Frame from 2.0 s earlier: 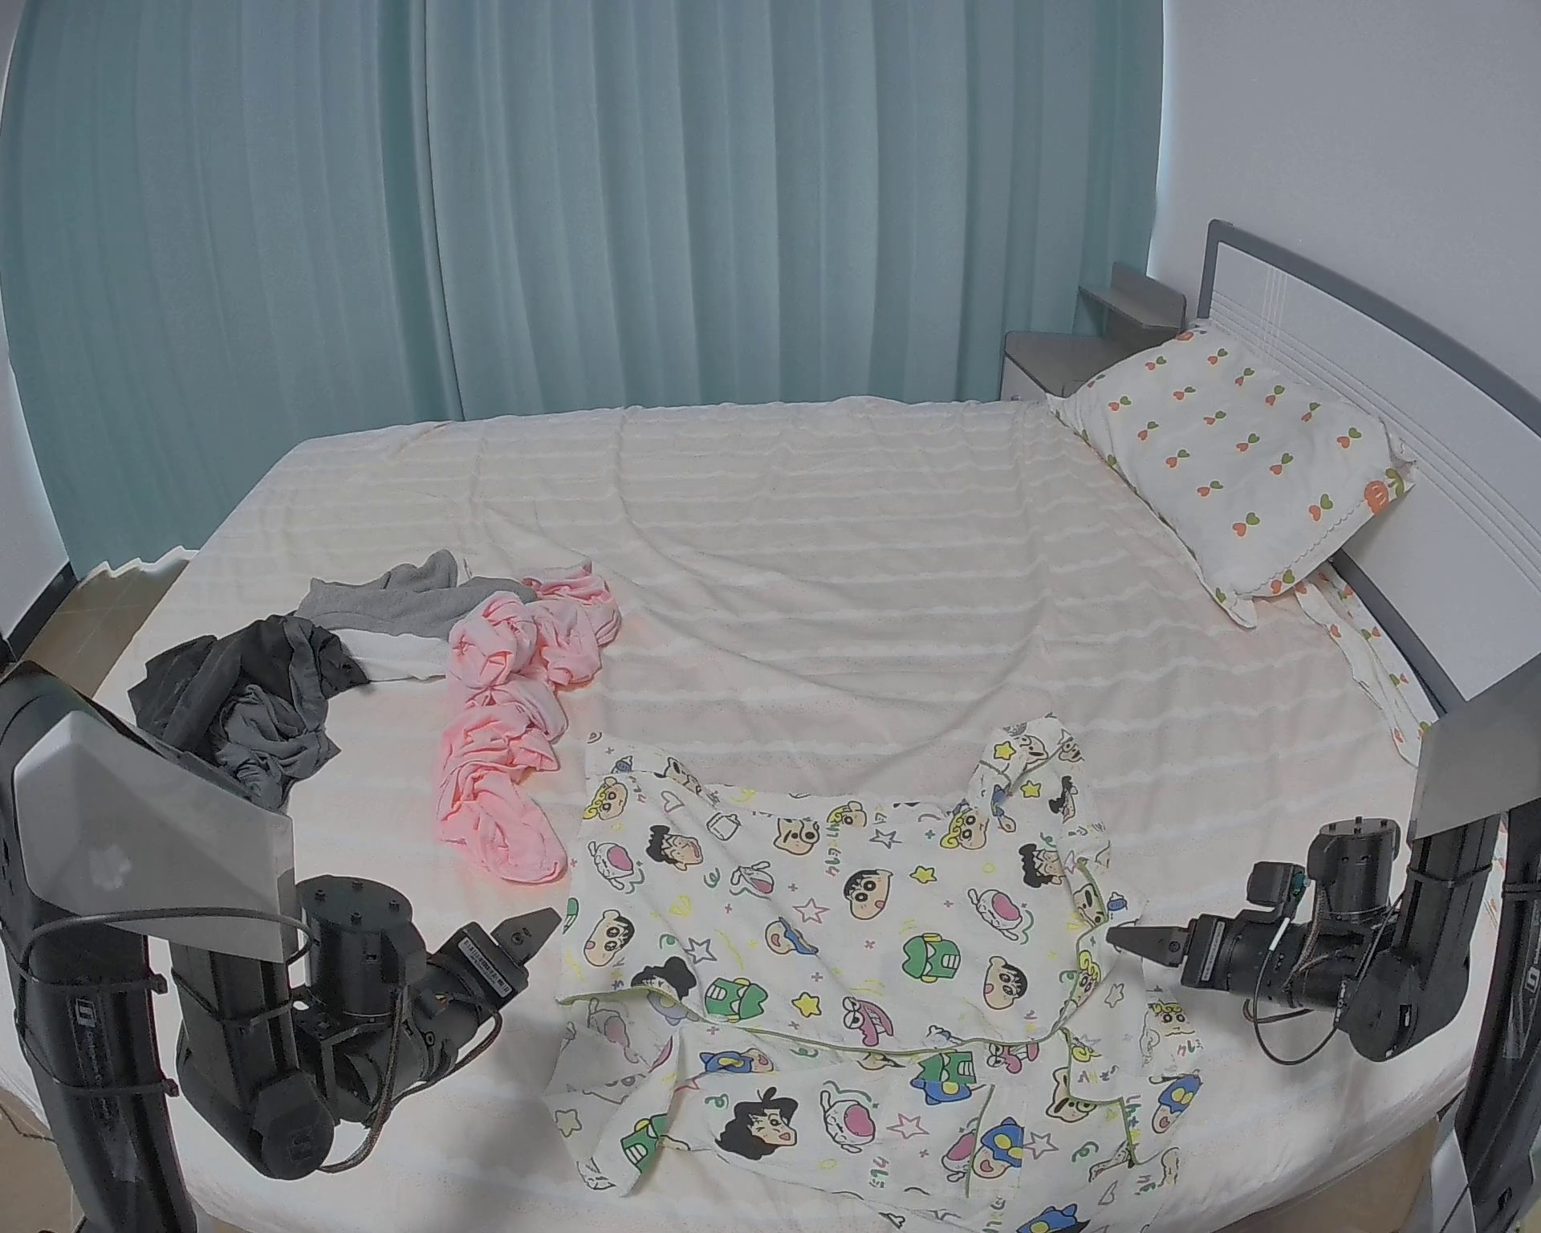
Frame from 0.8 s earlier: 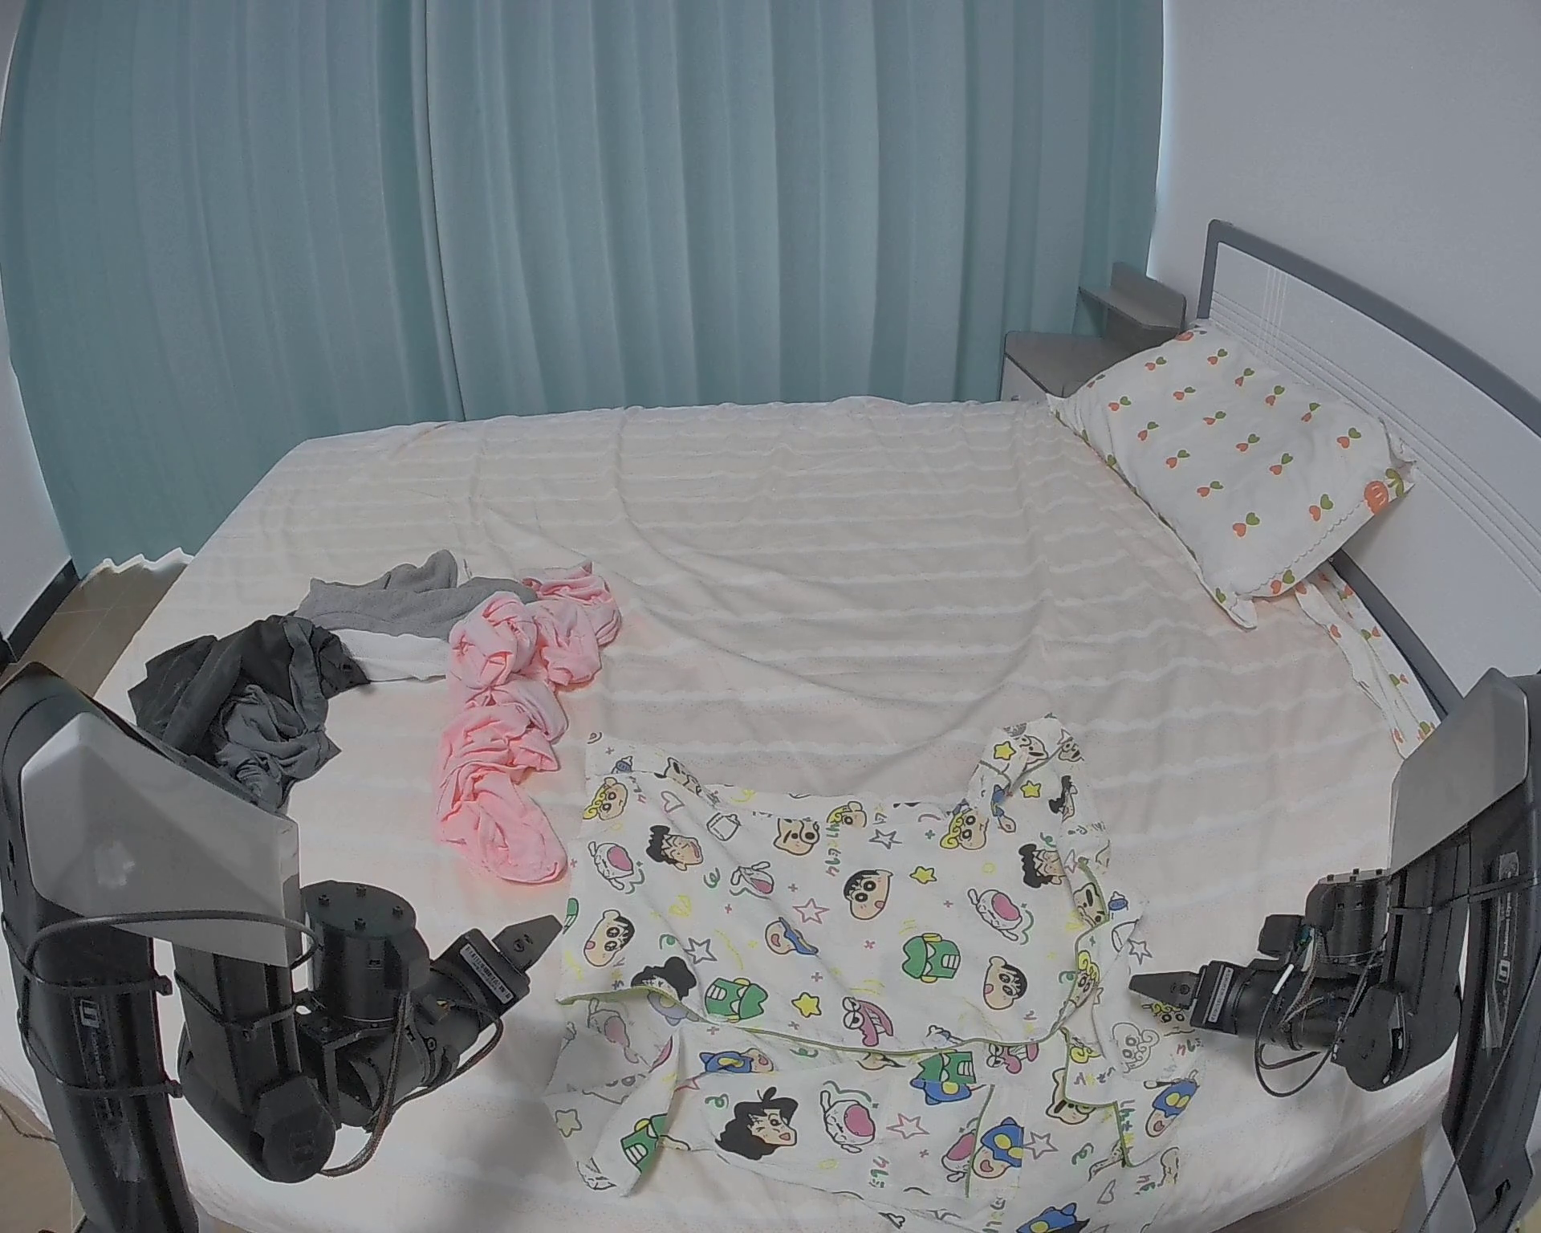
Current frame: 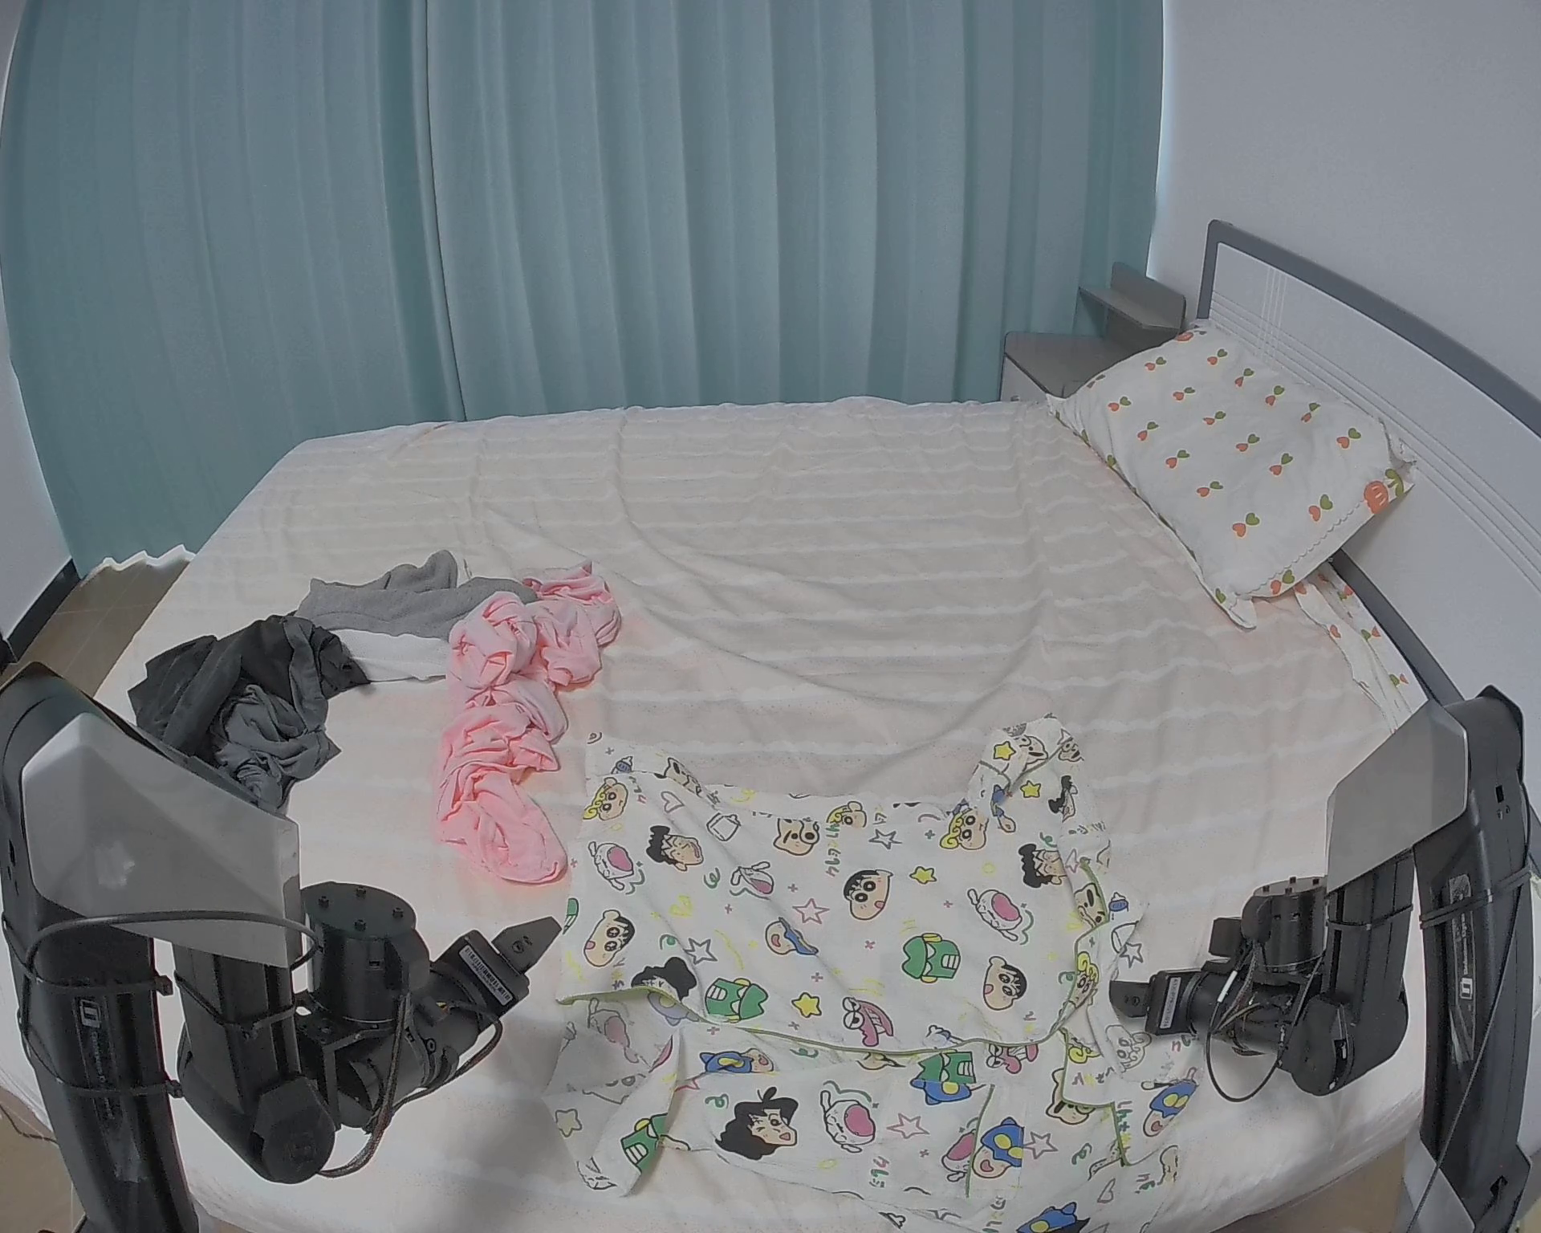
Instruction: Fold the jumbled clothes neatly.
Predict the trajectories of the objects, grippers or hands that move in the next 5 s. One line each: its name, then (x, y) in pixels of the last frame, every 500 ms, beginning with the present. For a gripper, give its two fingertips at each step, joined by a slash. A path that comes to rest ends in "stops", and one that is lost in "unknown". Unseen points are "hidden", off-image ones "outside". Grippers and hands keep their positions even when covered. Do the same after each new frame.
white cartoon-print pajama shirt: (876, 999) (876, 999) (876, 999) (876, 999) (876, 999) (898, 992) (925, 980) (944, 970) stops
robot's left gripper: (475, 994)/(549, 928) (475, 994)/(549, 929) (474, 994)/(549, 929) (474, 993)/(549, 928) (474, 995)/(548, 930) (473, 994)/(548, 930) (476, 997)/(551, 933) (503, 1020)/(583, 961) (573, 1052)/(663, 1006) (647, 1120)/(760, 1107) (694, 1146)/(811, 1144)
robot's right gripper: (1100, 985)/(1182, 980) (1090, 978)/(1176, 968) (1084, 985)/(1169, 973) (1128, 992)/(1133, 992) (1164, 967)/(1169, 966) (1233, 925)/(1237, 925) (1262, 890)/(1266, 891) (1282, 868)/(1286, 868) (1253, 853)/(1322, 870) (1215, 838)/(1274, 876) (1214, 841)/(1273, 879)

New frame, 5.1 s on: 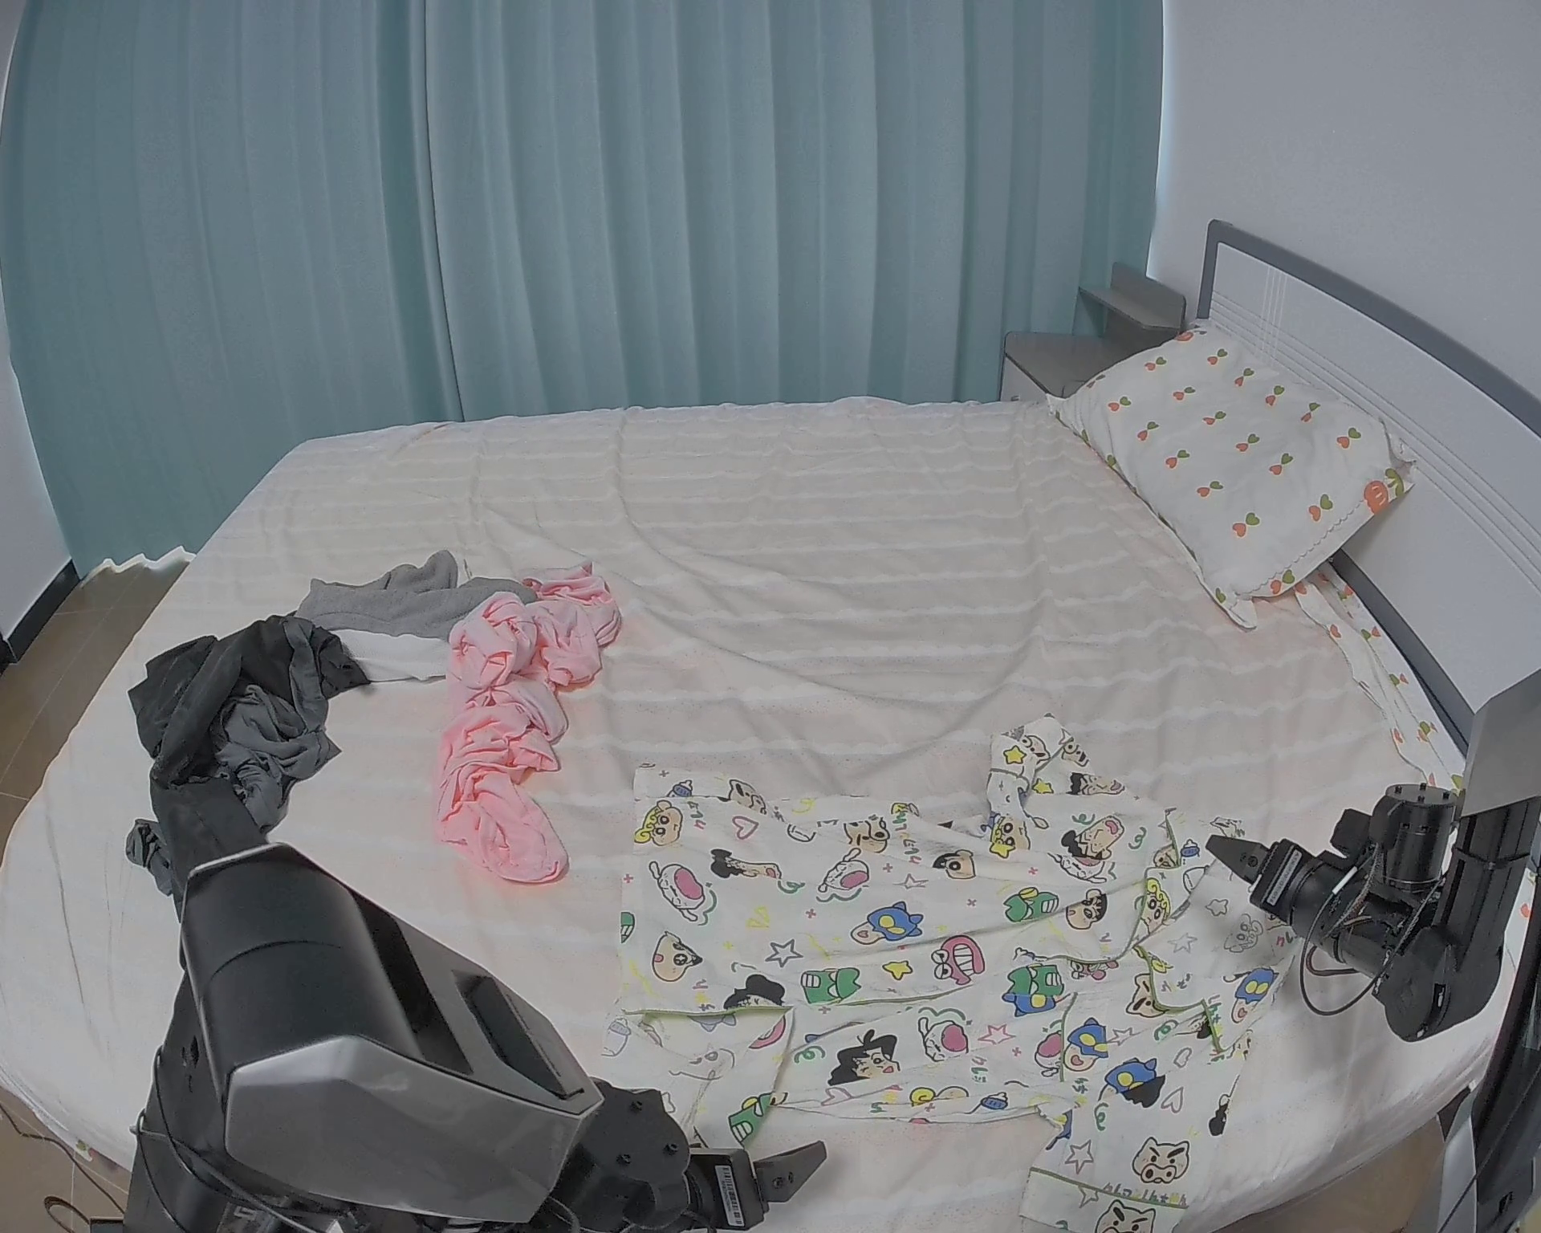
robot's left gripper: (696, 1148)/(814, 1147) (691, 1136)/(810, 1138) (695, 1097)/(701, 1097) (616, 1007)/(621, 1006) (629, 913)/(633, 913) (633, 865)/(638, 865) (652, 801)/(657, 800) (640, 778)/(660, 773) (571, 831)/(669, 811) (570, 948)/(665, 956) (576, 1004)/(669, 1041)
robot's right gripper: (1214, 842)/(1274, 879) (1213, 844)/(1272, 881) (1210, 849)/(1270, 886) (1209, 855)/(1269, 892) (1207, 857)/(1267, 894) (1205, 862)/(1265, 899) (1204, 864)/(1263, 901) stops

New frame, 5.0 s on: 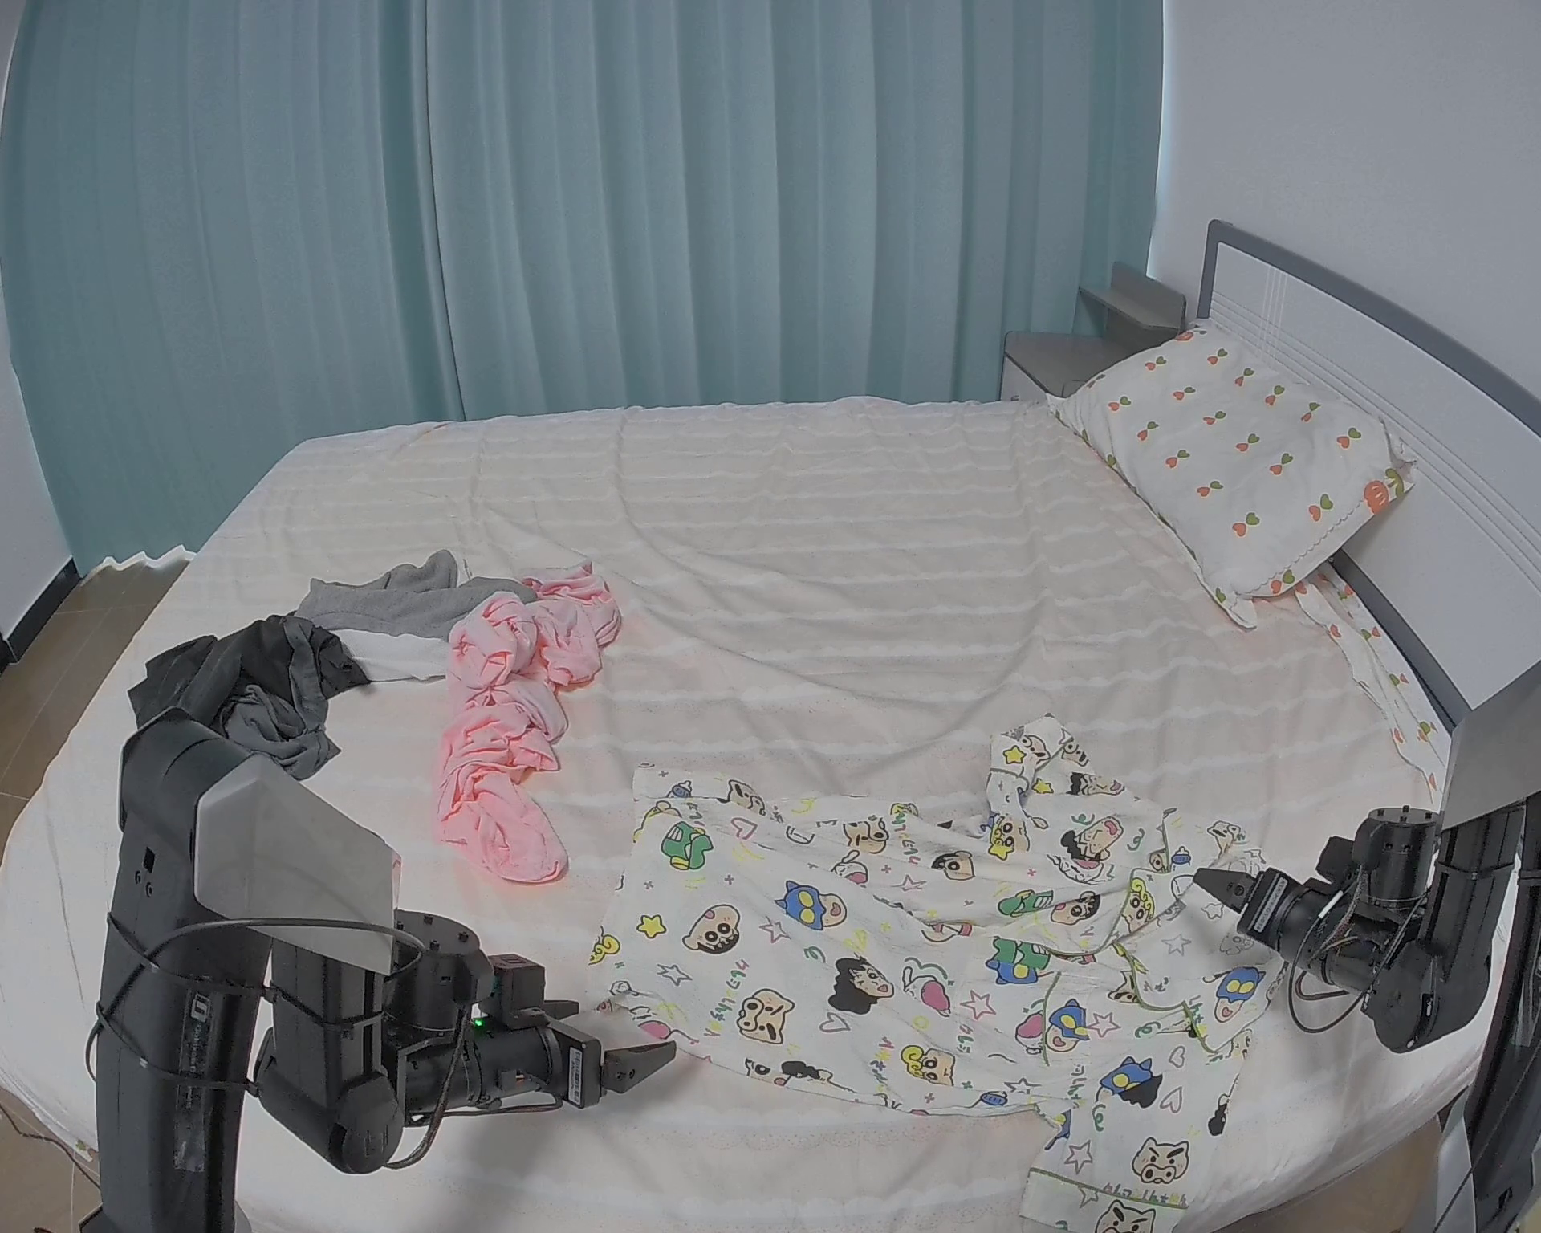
white cartoon-print pajama shirt: (946, 956) (946, 956) (945, 956) (937, 959) (926, 964) (917, 968) (908, 985) (898, 997) (898, 997) (875, 997) (852, 997)
robot's left gripper: (576, 1004)/(669, 1041) (599, 990)/(677, 1020) (620, 1016)/(624, 1018) (574, 1034)/(579, 1036) (537, 1057)/(541, 1059) (520, 1091)/(524, 1093) (501, 1146)/(505, 1149) (488, 1169)/(492, 1172) (455, 1129)/(541, 1188) (455, 1066)/(540, 1061) (457, 1046)/(542, 1039)
robot's right gripper: (1201, 875)/(1262, 911) (1201, 874)/(1261, 911) (1201, 874)/(1261, 910) (1201, 873)/(1262, 910) (1202, 874)/(1262, 910) (1204, 869)/(1264, 906) (1202, 907)/(1267, 930) (1201, 927)/(1268, 946) (1202, 925)/(1269, 944) (1208, 914)/(1274, 933) (1203, 934)/(1271, 947)

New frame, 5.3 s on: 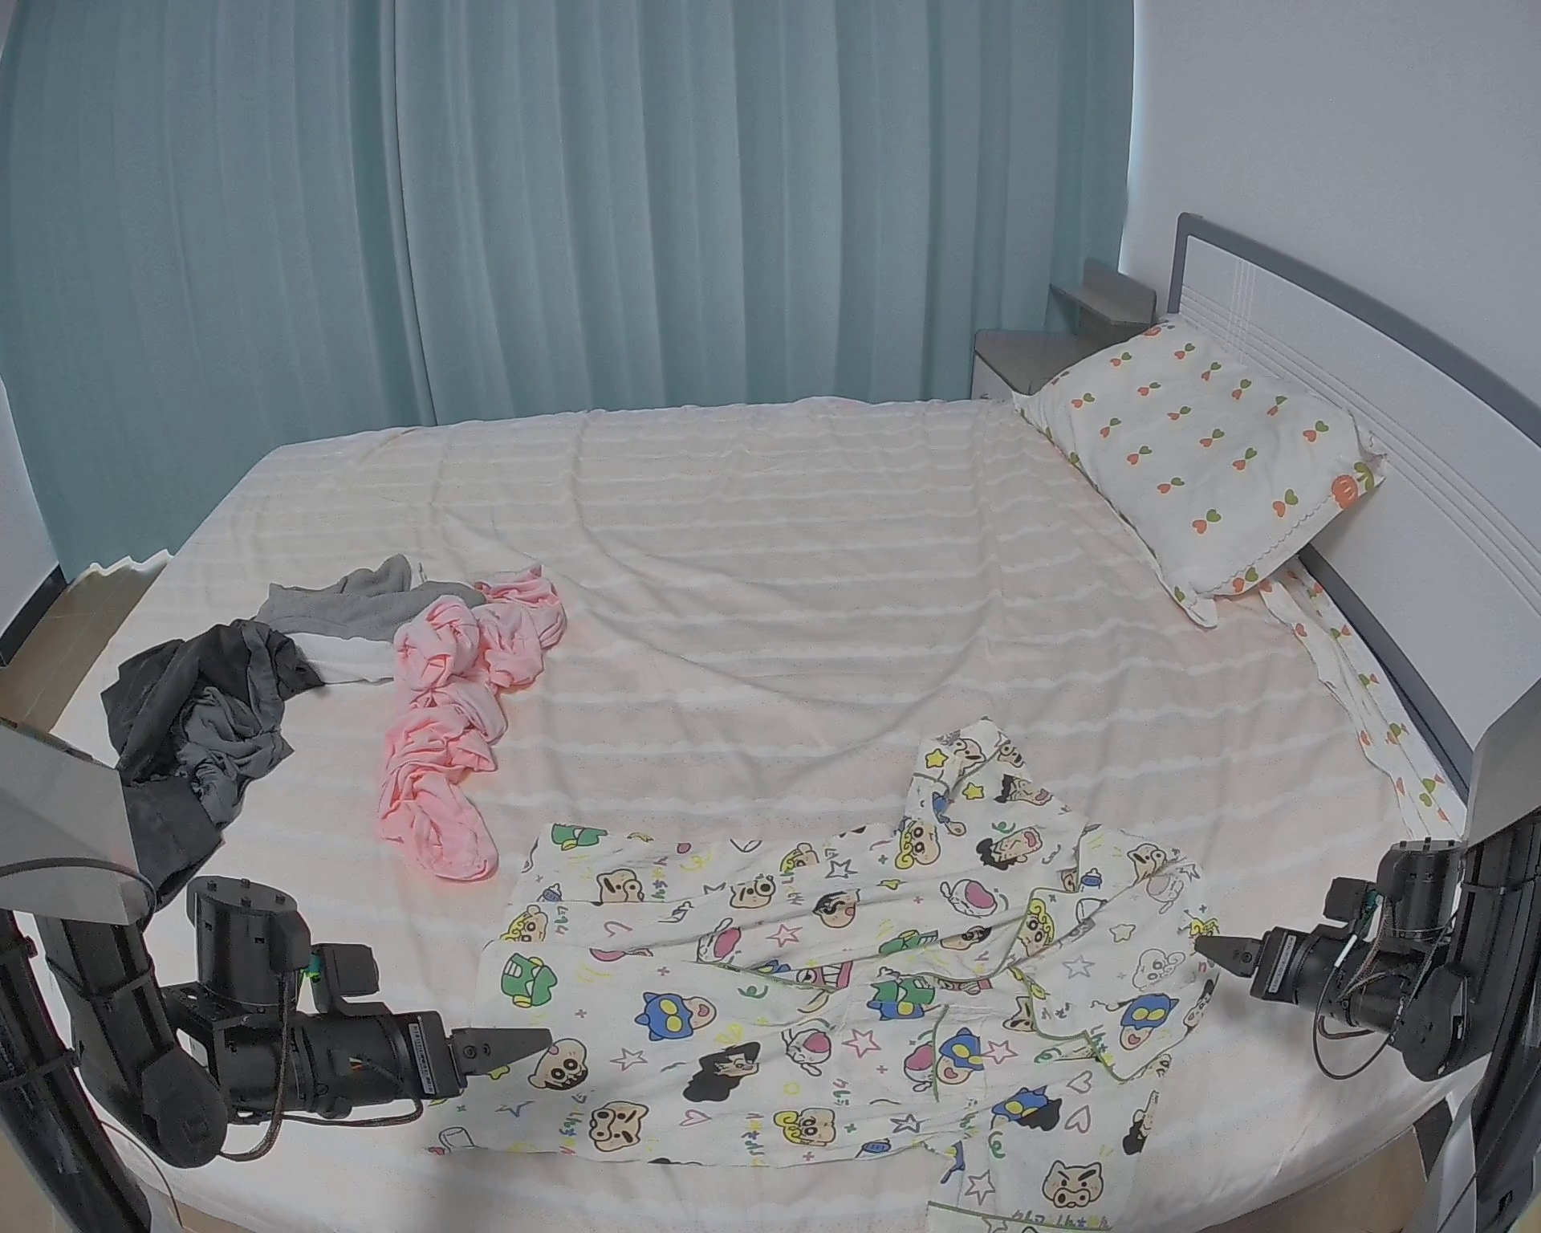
white cartoon-print pajama shirt: (838, 997) (834, 969) (832, 945) (832, 923) (831, 900) (831, 896) (842, 902) (854, 908) stops
robot's left gripper: (457, 1047)/(542, 1039) (459, 1051)/(544, 1044) (461, 1057)/(547, 1049) (464, 1063)/(547, 1045) (464, 1072)/(546, 1053) (464, 1076)/(546, 1055) (463, 1076)/(545, 1054) (458, 1074)/(542, 1053) (485, 1012)/(583, 992) (479, 1018)/(586, 1026) (526, 1029)/(545, 1031)
robot's right gripper: (1200, 941)/(1268, 954) (1194, 951)/(1263, 963) (1147, 990)/(1216, 994) (1060, 1026)/(1134, 1021) (1035, 1024)/(1104, 1015) (1075, 1024)/(1078, 1024) (1151, 1055)/(1154, 1054) (1168, 1070)/(1171, 1069) stops

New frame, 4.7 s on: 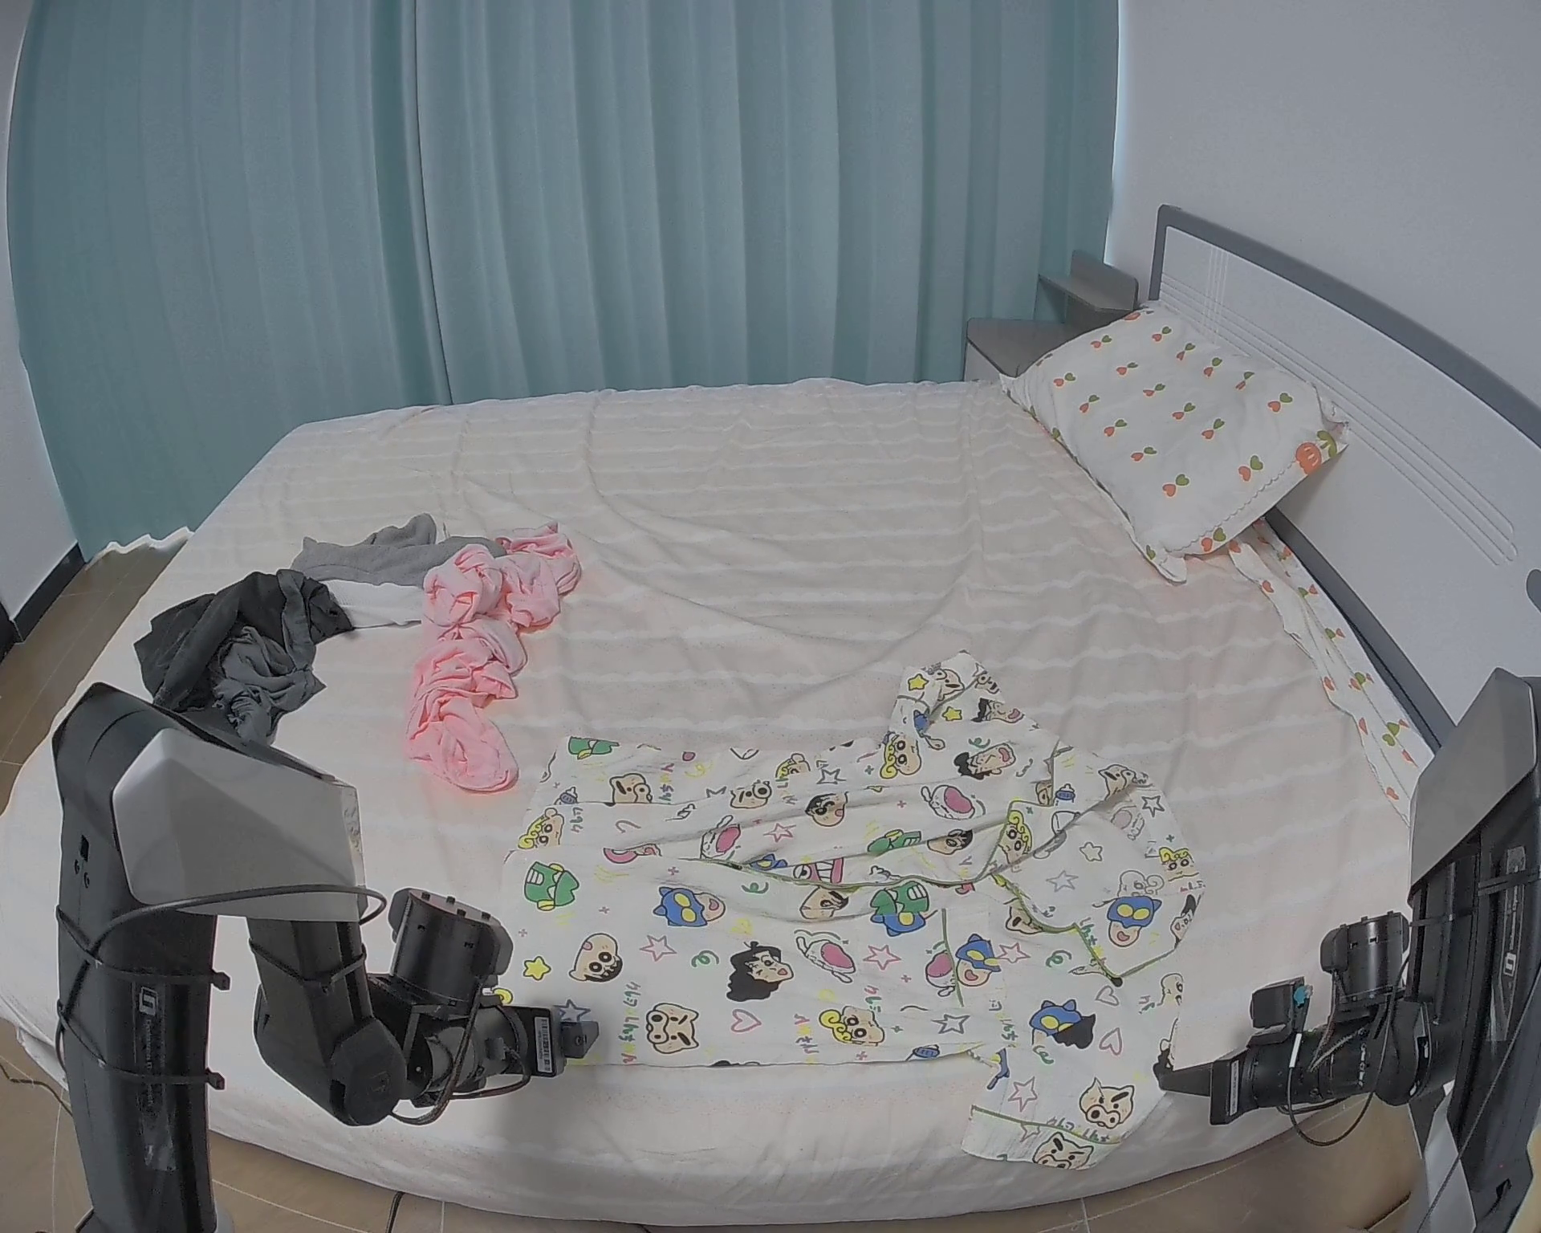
white cartoon-print pajama shirt: (855, 908) (852, 909) (850, 910) (850, 910) (848, 915) (843, 923) (840, 927) (840, 927) (840, 927) (841, 951) (843, 1011)
robot's left gripper: (483, 1020)/(589, 1028) (527, 1044)/(532, 1045) (523, 1056)/(528, 1056) (523, 1057)/(528, 1058) (519, 1066)/(524, 1066) (497, 1085)/(502, 1086) (490, 1088)/(508, 1090) (438, 1056)/(544, 1053) (422, 977)/(509, 928) (434, 970)/(515, 914) (445, 974)/(528, 919)
robot's right gripper: (1163, 1083)/(1165, 1082) (1157, 1076)/(1159, 1075) (1123, 1084)/(1181, 1056) (1079, 1070)/(1146, 1037) (1106, 1073)/(1109, 1071) (1121, 1097)/(1124, 1095) (1119, 1098)/(1122, 1097) (1121, 1079)/(1191, 1046) (1205, 944)/(1273, 938) (1204, 892)/(1271, 887) (1167, 842)/(1237, 841)

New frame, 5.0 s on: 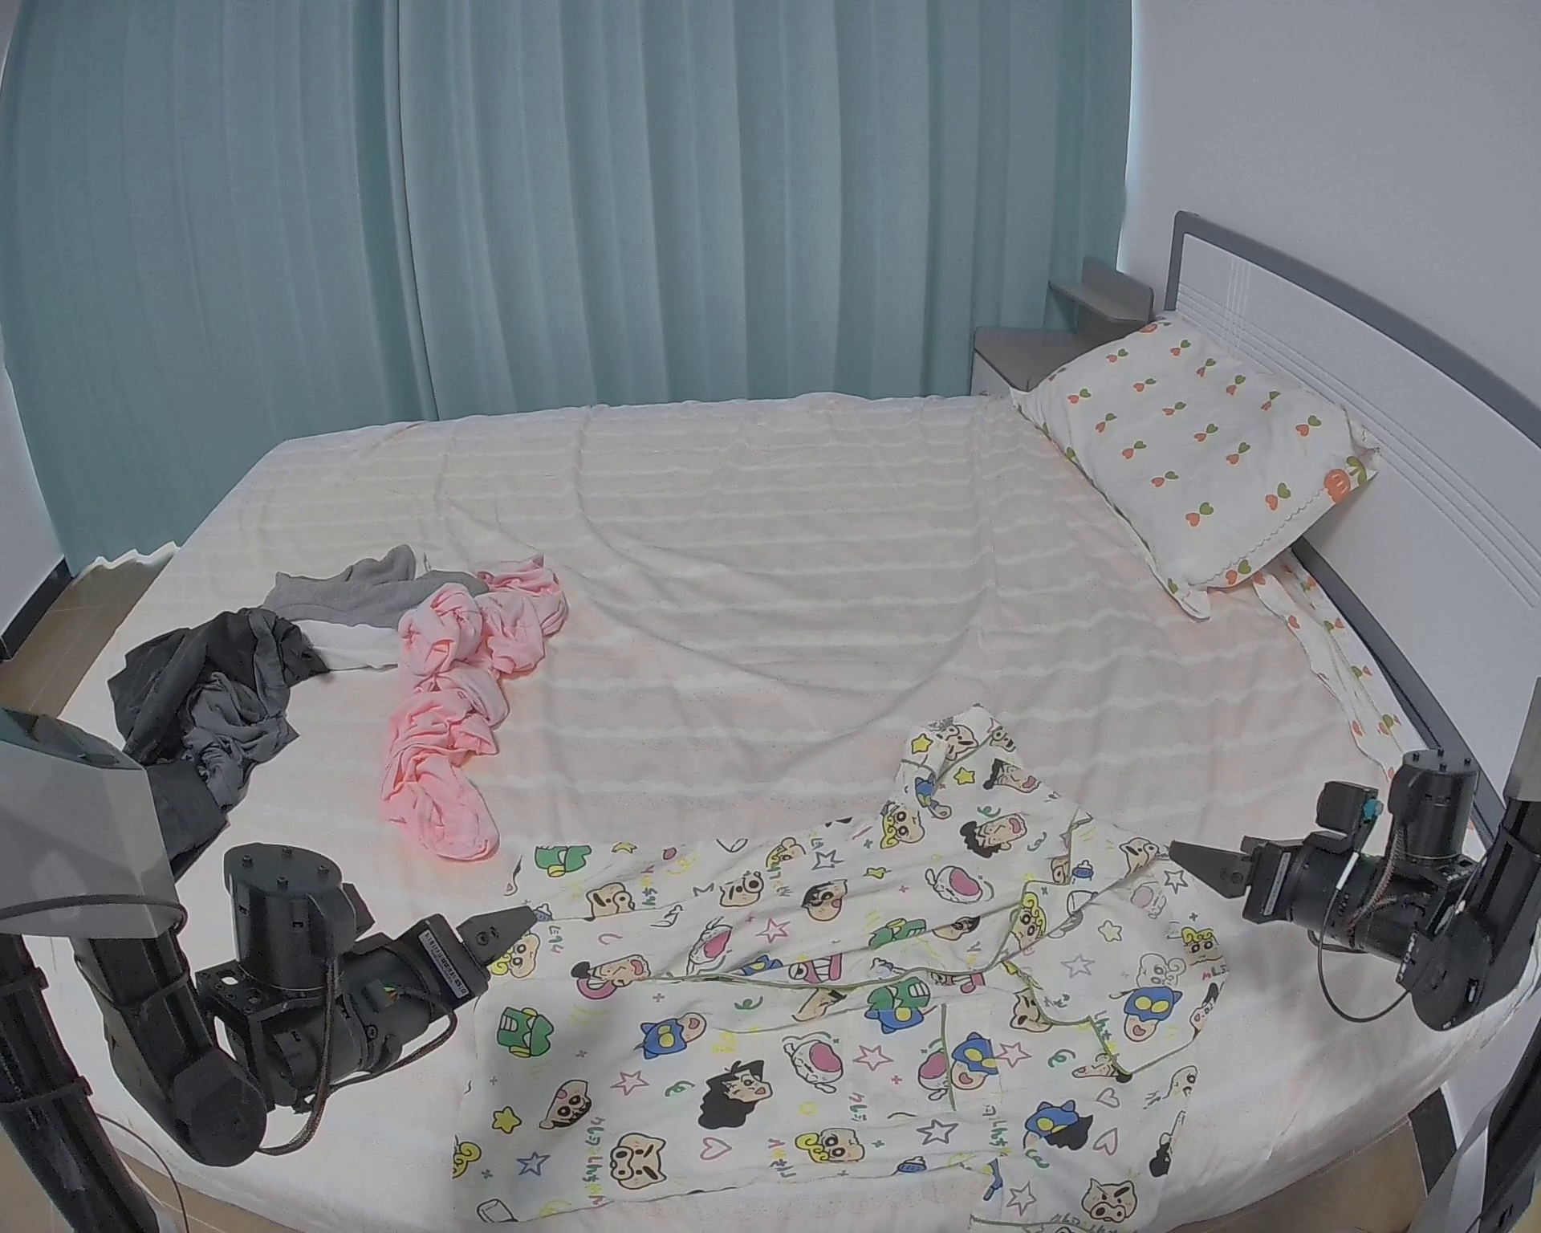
robot's left gripper: (445, 974)/(528, 919) (464, 945)/(549, 893) (471, 885)/(559, 841) (459, 833)/(540, 798) (503, 858)/(585, 828) (530, 867)/(614, 841) (533, 879)/(578, 865) (531, 845)/(535, 844) (507, 791)/(510, 790) (499, 767)/(503, 766) (463, 823)/(532, 775)
robot's right gripper: (1167, 842)/(1237, 841) (1121, 814)/(1191, 828) (1151, 843)/(1219, 860) (1139, 852)/(1204, 876) (1120, 868)/(1188, 891) (1107, 873)/(1177, 893) (1099, 869)/(1168, 887) (1096, 868)/(1163, 880) (1102, 861)/(1164, 878) (1103, 862)/(1165, 879) (1098, 882)/(1162, 899)

